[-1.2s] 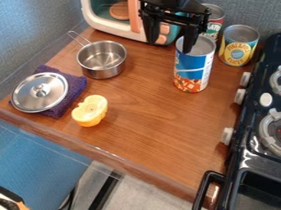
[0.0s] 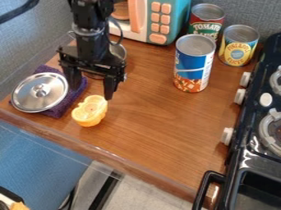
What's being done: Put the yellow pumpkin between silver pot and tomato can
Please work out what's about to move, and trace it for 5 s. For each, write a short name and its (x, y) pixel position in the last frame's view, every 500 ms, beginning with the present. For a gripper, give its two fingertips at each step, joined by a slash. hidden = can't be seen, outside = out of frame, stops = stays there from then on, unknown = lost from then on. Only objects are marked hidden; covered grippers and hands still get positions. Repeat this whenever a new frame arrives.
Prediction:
yellow toy pumpkin half: (90, 111) (90, 113) (86, 121) (84, 124) (84, 124) (84, 124) (83, 124) (82, 124) (90, 114) (111, 90) (133, 75)
black robot gripper: (76, 89)/(108, 99) (80, 109)/(110, 118) (88, 114)/(107, 121) (111, 84)/(117, 86) (108, 80)/(125, 85) (87, 87)/(117, 96) (76, 104)/(106, 113) (69, 121)/(97, 131) (74, 121)/(100, 131) (97, 97)/(123, 106) (121, 83)/(144, 88)

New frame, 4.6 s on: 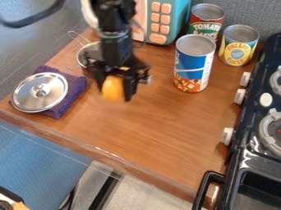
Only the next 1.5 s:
yellow toy pumpkin half: (115, 85) (137, 72) (141, 70) (141, 72)
black robot gripper: (101, 92)/(127, 100) (126, 81)/(149, 85) (130, 79)/(151, 83) (126, 79)/(153, 84)

